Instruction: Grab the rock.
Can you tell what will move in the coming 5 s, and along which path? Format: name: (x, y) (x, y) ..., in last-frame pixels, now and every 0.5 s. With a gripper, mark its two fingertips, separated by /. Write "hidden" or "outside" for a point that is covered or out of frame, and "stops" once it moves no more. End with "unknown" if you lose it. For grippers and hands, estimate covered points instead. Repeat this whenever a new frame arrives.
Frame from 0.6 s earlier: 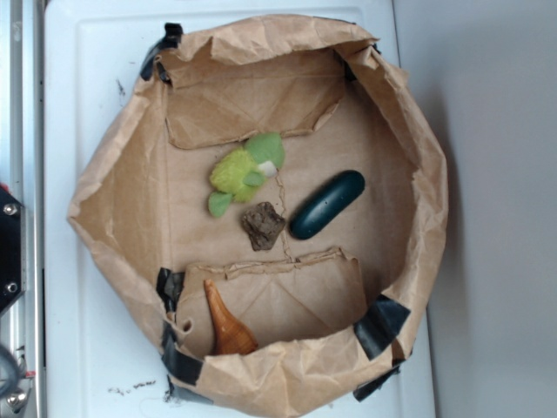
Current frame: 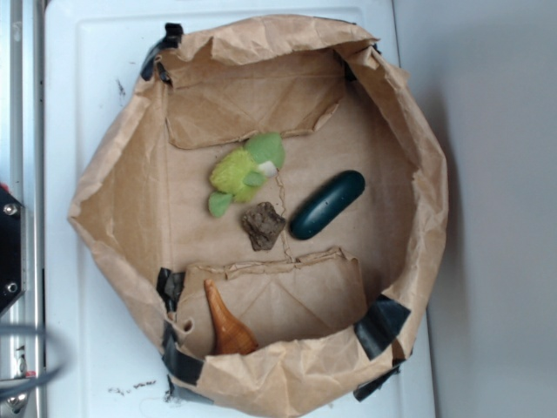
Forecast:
black robot gripper: outside outside (214, 109)/(205, 207) (219, 114)/(209, 210) (228, 124)/(215, 213) (252, 148)/(233, 229) (267, 168)/(243, 244) (277, 190)/(253, 252) (262, 191)/(248, 231) (241, 153)/(229, 197) (228, 131)/(218, 176)

